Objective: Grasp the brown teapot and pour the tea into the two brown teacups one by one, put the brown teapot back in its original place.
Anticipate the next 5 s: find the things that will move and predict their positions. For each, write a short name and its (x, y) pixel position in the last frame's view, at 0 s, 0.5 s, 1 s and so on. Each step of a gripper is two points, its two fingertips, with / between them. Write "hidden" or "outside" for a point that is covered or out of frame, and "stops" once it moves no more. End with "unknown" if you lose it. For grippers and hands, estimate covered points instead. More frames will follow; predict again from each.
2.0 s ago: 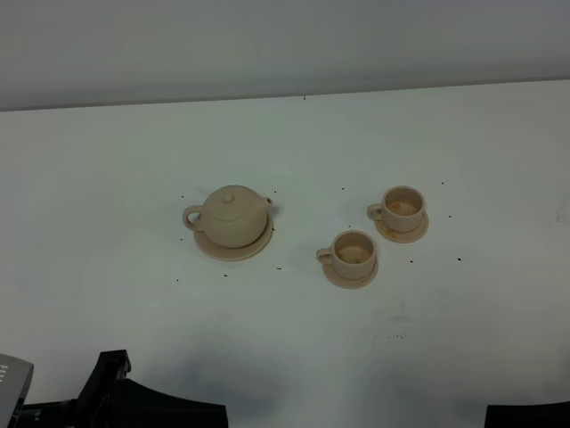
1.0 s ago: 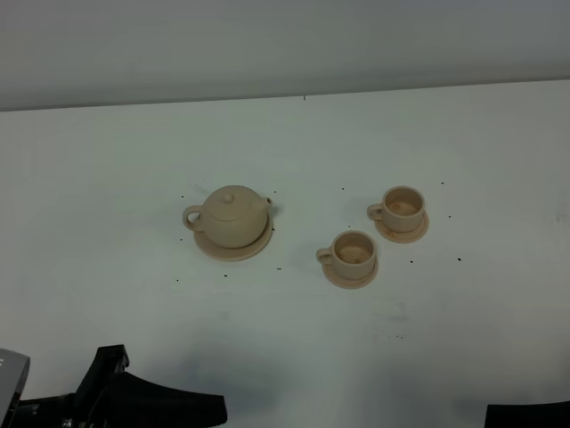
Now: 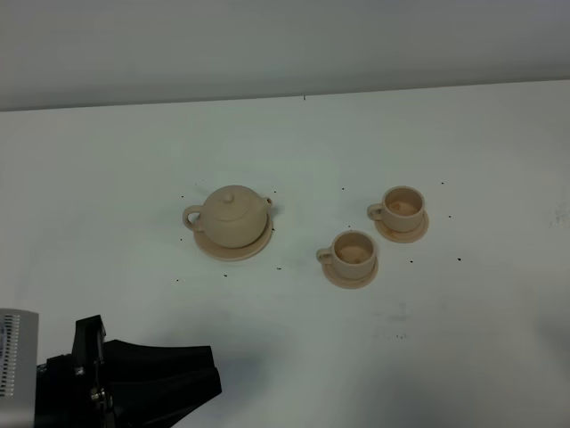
left gripper: (212, 356)/(219, 382) (211, 354)/(218, 380) (211, 353)/(218, 378) (210, 353)/(218, 377) (193, 323)/(202, 346) (166, 278)/(178, 298) (150, 231)/(163, 248) (168, 174)/(172, 194) (167, 136)/(166, 155) (176, 150)/(171, 167) (181, 166)/(175, 184)

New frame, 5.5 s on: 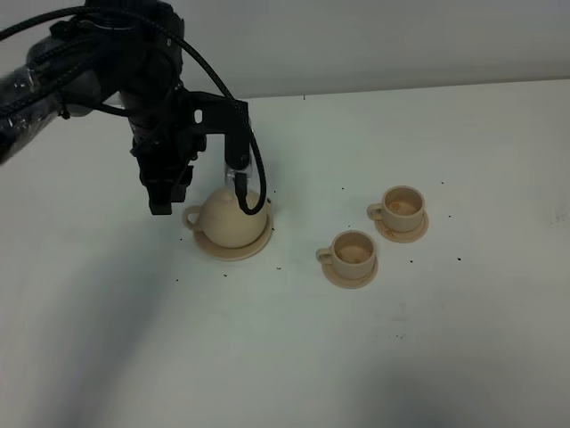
left gripper: (187, 181)/(178, 200) (192, 192)/(182, 212) (198, 196)/(187, 214) (200, 199)/(189, 217) (202, 203)/(191, 220) (204, 205)/(193, 222) (204, 206)/(193, 223) stops

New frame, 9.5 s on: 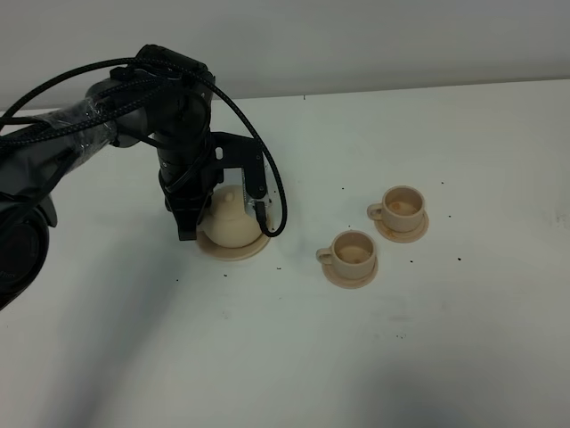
brown teapot: (231, 216) (231, 216) (231, 211) (232, 206) (232, 202) (246, 186) (259, 170) (273, 155) (299, 149) (329, 157) (353, 171)
left gripper: (202, 213)/(196, 223) (199, 216)/(196, 222) (199, 211)/(196, 217) (199, 206)/(196, 212) (199, 202)/(196, 208) (213, 186)/(209, 192) (226, 170)/(223, 177) (240, 155)/(236, 161) (265, 150)/(261, 157) (295, 156)/(291, 163) (318, 169)/(314, 176)

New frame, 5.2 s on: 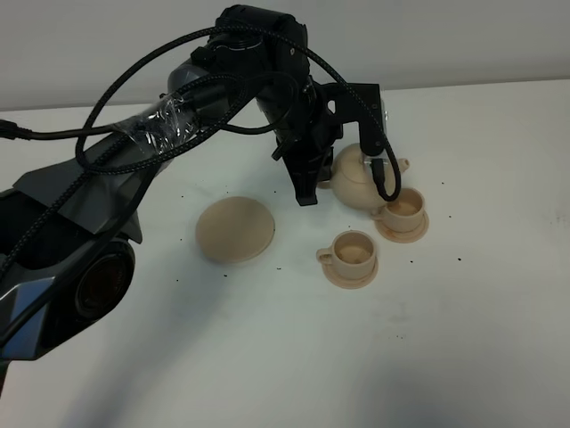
brown teapot: (362, 177) (350, 171) (342, 170) (343, 168) (346, 156) (353, 149) (356, 150) (356, 151) (354, 153) (355, 156) (358, 157)
left gripper: (327, 175)/(323, 181) (316, 169)/(313, 176) (309, 168)/(306, 174) (311, 165)/(307, 172) (315, 155)/(311, 161) (322, 148)/(319, 154) (325, 149)/(322, 155) (324, 149)/(321, 155) (322, 147)/(318, 153) (324, 144)/(321, 151) (327, 142)/(324, 148)

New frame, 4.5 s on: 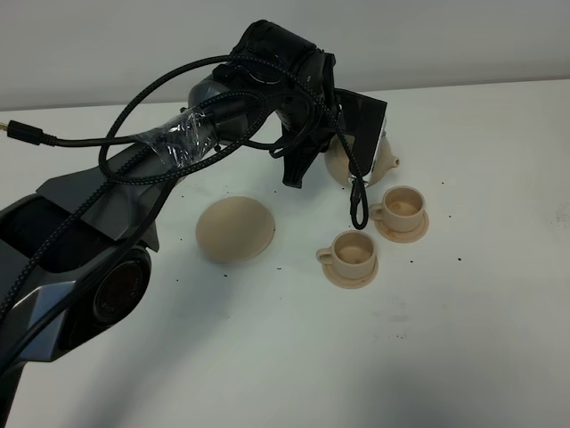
brown teapot: (355, 156) (358, 157) (358, 157) (357, 158) (361, 159) (363, 165) (365, 163) (367, 159) (371, 156) (374, 157) (376, 157)
left gripper: (324, 144)/(321, 151) (327, 142)/(323, 148) (329, 140)/(325, 146) (329, 137)/(325, 144) (334, 136)/(330, 143) (337, 141)/(334, 147) (340, 138)/(336, 144) (343, 133)/(340, 139) (348, 130)/(344, 136) (352, 129)/(349, 136) (355, 129)/(352, 135)

